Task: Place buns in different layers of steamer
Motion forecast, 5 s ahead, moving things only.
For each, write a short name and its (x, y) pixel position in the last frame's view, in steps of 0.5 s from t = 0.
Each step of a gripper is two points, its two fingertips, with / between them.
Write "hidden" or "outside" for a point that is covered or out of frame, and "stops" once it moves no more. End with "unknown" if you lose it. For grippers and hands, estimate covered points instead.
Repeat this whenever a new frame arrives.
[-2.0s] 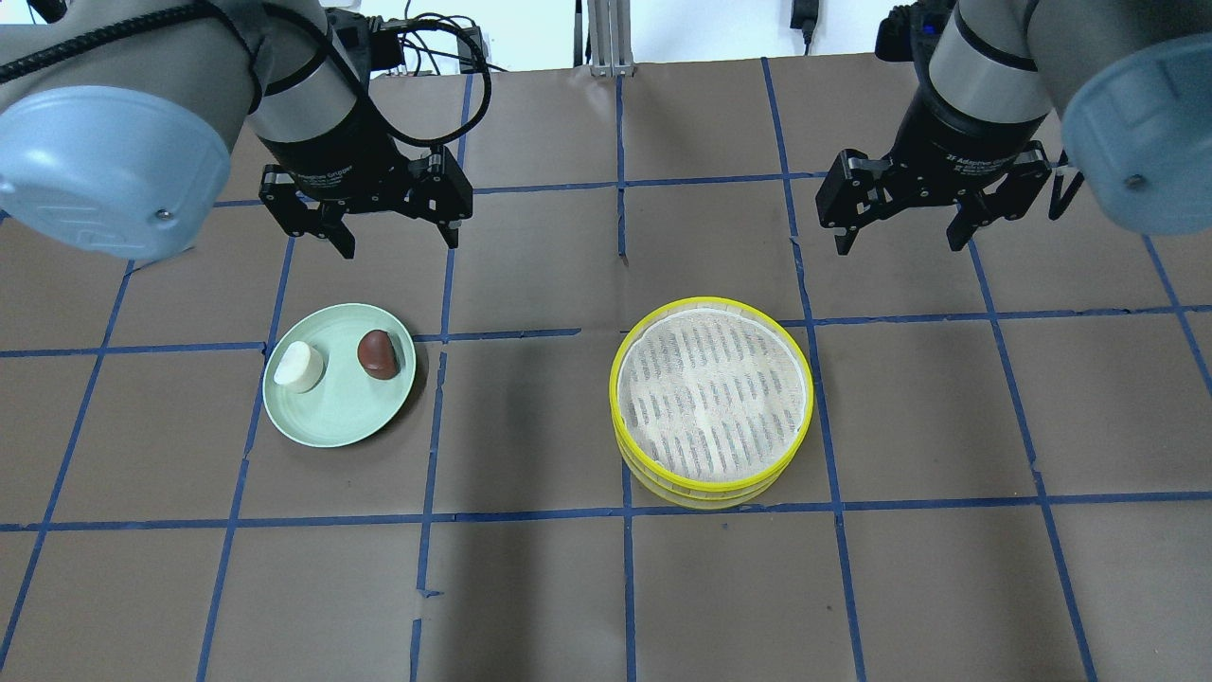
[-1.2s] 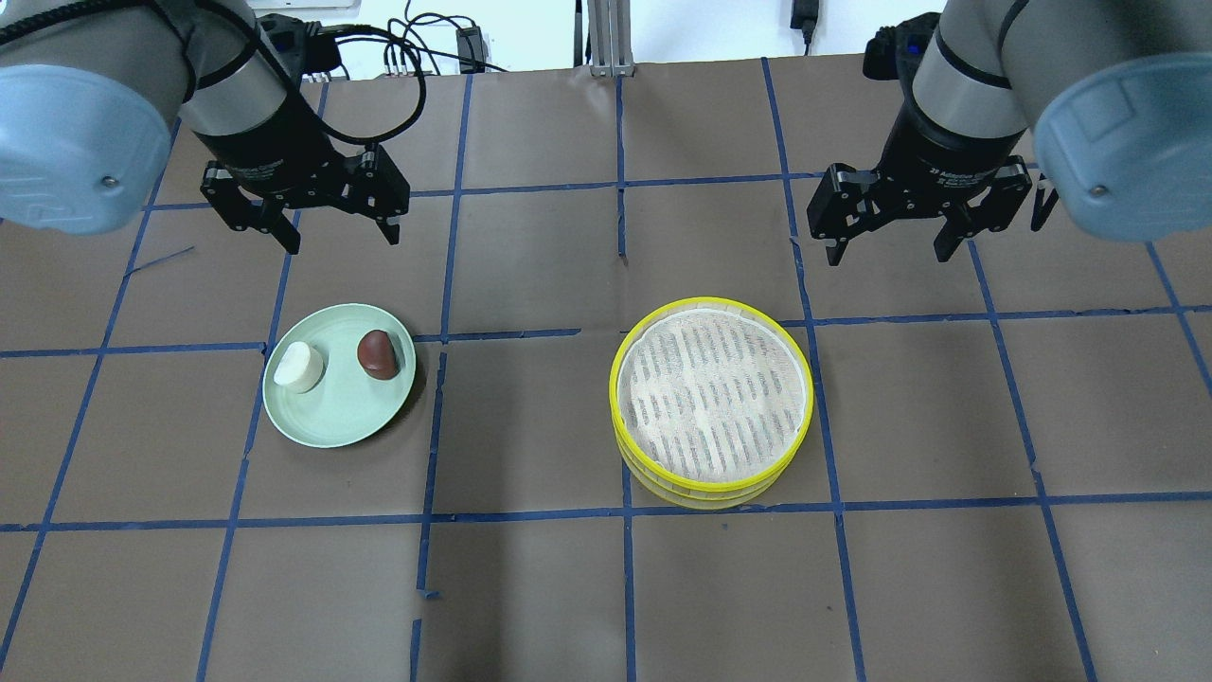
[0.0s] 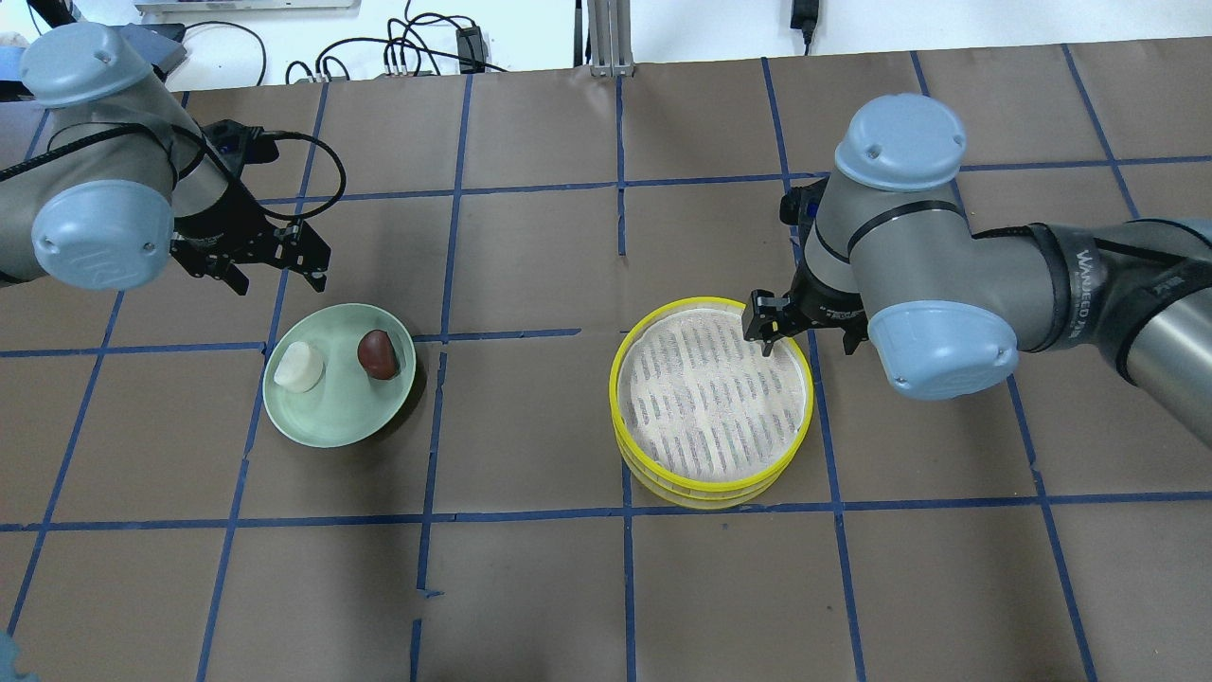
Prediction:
white bun: (297, 366) (297, 366) (297, 366) (297, 366) (297, 366) (297, 366) (297, 366) (294, 366) (308, 342) (391, 314) (565, 322)
yellow-rimmed steamer layer: (710, 396) (710, 396) (710, 396) (710, 395) (709, 385) (743, 368) (816, 332) (881, 331) (912, 335) (930, 338) (930, 341)
robot's left gripper: (250, 291)/(320, 287) (269, 319)/(337, 316) (278, 338)/(344, 336) (286, 350)/(345, 358) (277, 352)/(332, 368) (276, 358)/(329, 374) (284, 365)/(331, 379) (290, 363)/(324, 374) (285, 350)/(300, 354) (381, 301)/(398, 302) (566, 314)/(584, 312)
robot's right gripper: (771, 345)/(847, 345) (774, 369)/(834, 367) (790, 377)/(818, 376) (796, 377)/(814, 377) (801, 377)/(808, 377) (829, 353)/(836, 353) (915, 310)/(923, 309) (990, 304)/(998, 302) (1024, 310)/(1032, 308) (1043, 315)/(1052, 314) (1041, 318)/(1050, 317)

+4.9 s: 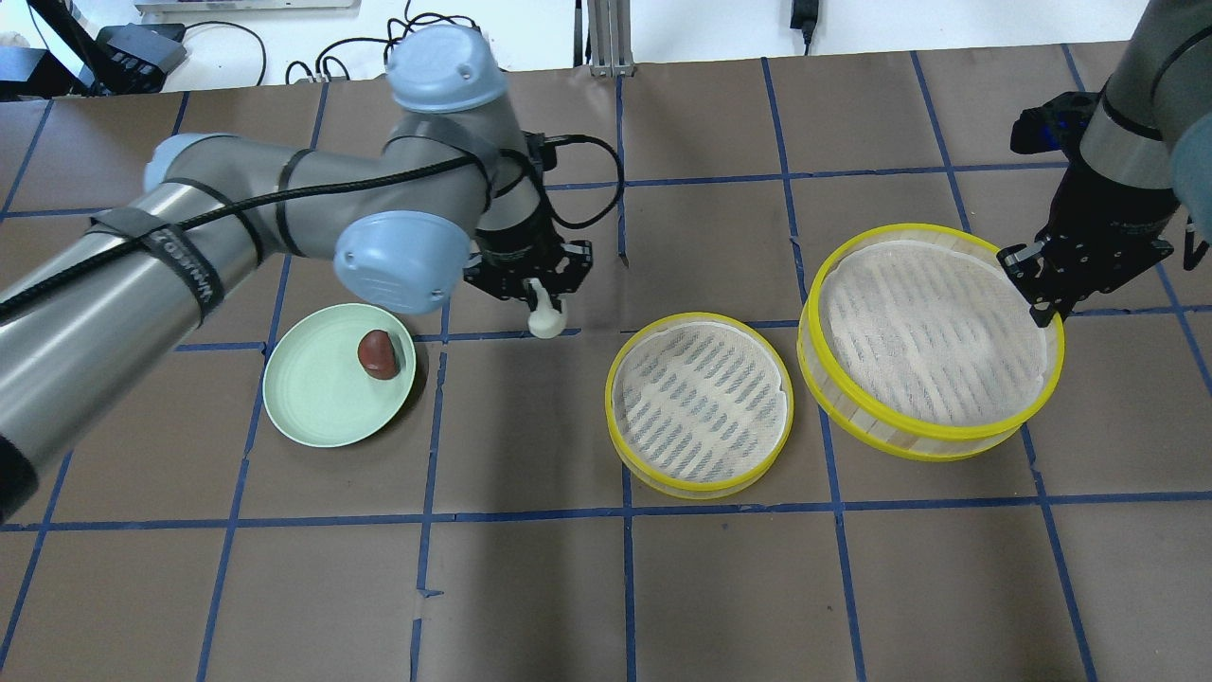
white bun: (545, 316) (671, 354) (689, 367) hidden hidden hidden hidden hidden hidden hidden hidden
brown bun: (379, 354) (379, 354) (379, 354) (379, 354) (379, 354) (379, 354) (379, 354) (372, 357) (356, 334) (335, 297) (332, 288)
yellow-rimmed steamer layer: (930, 341) (930, 339) (922, 337) (852, 342) (780, 348) (714, 354) (709, 372) (708, 373) (708, 375) (704, 386) (701, 385)
robot's left gripper: (535, 309)/(552, 307) (672, 351)/(692, 347) (628, 348)/(696, 336) (490, 298)/(568, 287) (344, 289)/(418, 288) (333, 326)/(398, 325) (340, 349)/(401, 348) (354, 371)/(393, 370) (354, 343)/(370, 343) (332, 307)/(348, 306) (328, 297)/(345, 297)
robot's right gripper: (1042, 318)/(1050, 317) (1041, 317)/(1050, 316) (1035, 319)/(1044, 318) (962, 329)/(970, 329) (856, 336)/(864, 337) (814, 360)/(822, 360) (807, 376)/(815, 377) (807, 377)/(814, 377) (806, 377)/(813, 377) (801, 387)/(809, 388) (797, 383)/(804, 384)

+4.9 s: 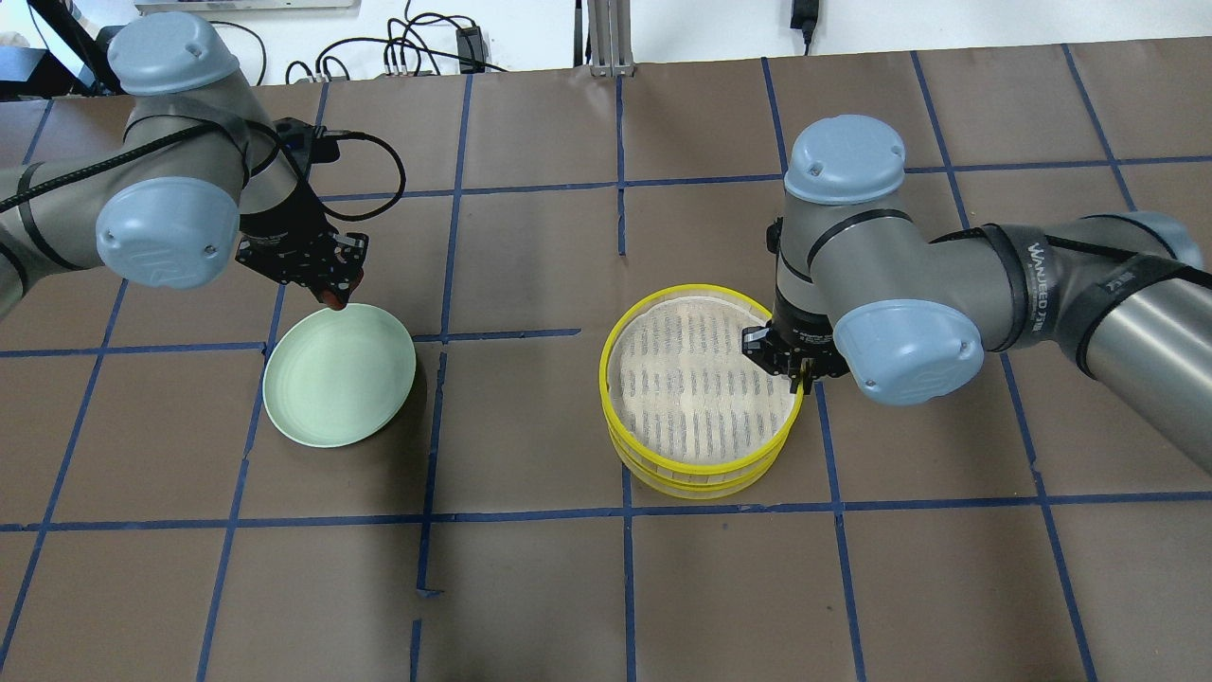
brown bun: (331, 288) (337, 287) (409, 286) (536, 295) (615, 317) (646, 340) (672, 358) (679, 360) (670, 358) stops
robot's left gripper: (328, 298)/(345, 297) (328, 297)/(345, 296) (383, 289)/(400, 288) (538, 302)/(556, 299) (642, 327)/(660, 323) (677, 354)/(695, 350) (654, 370)/(679, 364) (640, 357)/(684, 347) (544, 282)/(623, 263) (366, 238)/(458, 230) (259, 221)/(361, 219)
robot's right gripper: (797, 385)/(804, 385) (798, 382)/(805, 382) (777, 357)/(831, 360) (837, 314)/(929, 315) (929, 259)/(1039, 254) (913, 200)/(1027, 198) (911, 195)/(1025, 194) (909, 195)/(1023, 194) (906, 197)/(1019, 196) (903, 197)/(1015, 196) (897, 201)/(1007, 200)

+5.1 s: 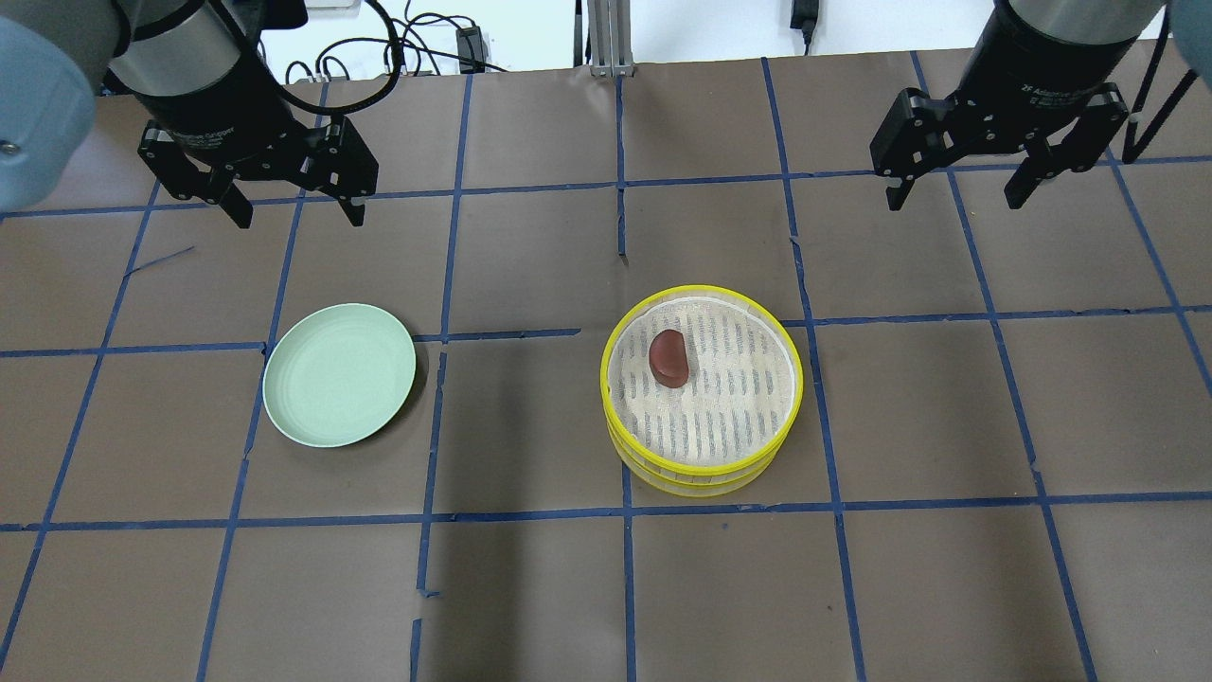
robot's left gripper: (256, 221)/(358, 219) (266, 241)/(367, 235) (288, 271)/(389, 258) (349, 256)/(446, 236) (314, 219)/(408, 211) (270, 220)/(365, 217) (274, 236)/(374, 233) (301, 238)/(398, 229) stops
robot's right gripper: (896, 201)/(1006, 200) (884, 197)/(991, 195) (882, 206)/(990, 211) (879, 213)/(986, 219) (867, 203)/(972, 212) (862, 201)/(967, 211) (860, 201)/(965, 211) (860, 201)/(965, 211) (870, 203)/(972, 210) (877, 197)/(984, 201) (877, 195)/(984, 200)

